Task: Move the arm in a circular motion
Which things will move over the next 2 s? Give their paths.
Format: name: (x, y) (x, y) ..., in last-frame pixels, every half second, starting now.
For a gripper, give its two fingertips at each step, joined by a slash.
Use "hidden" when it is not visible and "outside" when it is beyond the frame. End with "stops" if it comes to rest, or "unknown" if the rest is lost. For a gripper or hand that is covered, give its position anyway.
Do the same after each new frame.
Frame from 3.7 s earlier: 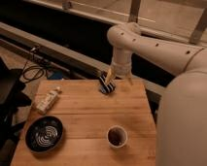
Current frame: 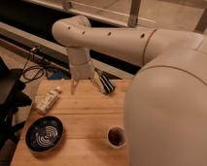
robot's right gripper: (78, 96)/(106, 93) (92, 94)/(120, 98) (97, 92)/(123, 100) (87, 93)/(114, 96) (80, 94)/(107, 92)

